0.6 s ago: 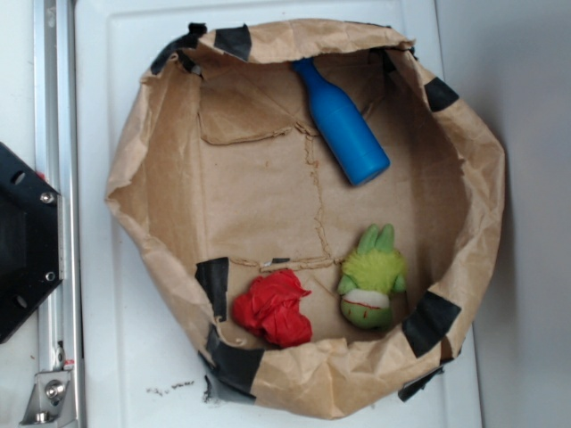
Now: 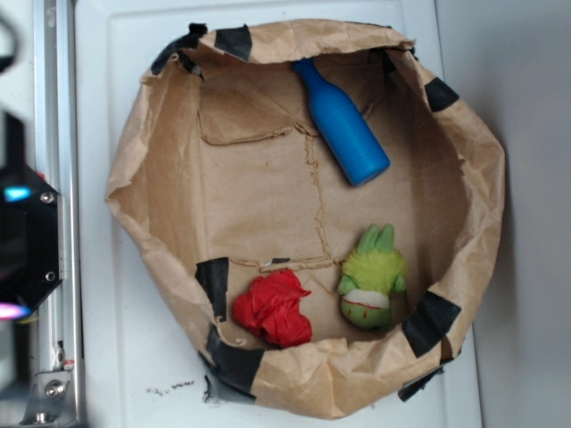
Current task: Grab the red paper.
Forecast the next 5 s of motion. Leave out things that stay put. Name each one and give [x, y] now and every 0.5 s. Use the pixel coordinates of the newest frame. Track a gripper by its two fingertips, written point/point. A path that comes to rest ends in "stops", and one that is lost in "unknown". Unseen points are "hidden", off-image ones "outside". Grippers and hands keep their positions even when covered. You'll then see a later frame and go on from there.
crumpled red paper: [273, 309] [273, 309] [273, 309] [273, 309] [273, 310] [274, 314] [275, 314] [276, 314] [278, 315] [282, 301] [286, 280]
black robot gripper: outside outside [277, 159]/[350, 191] [263, 191]/[332, 223] [247, 239]/[311, 269] [243, 271]/[304, 297] [245, 275]/[303, 300] [249, 283]/[302, 304] [254, 291]/[300, 307] [263, 280]/[302, 294] [267, 260]/[306, 273]

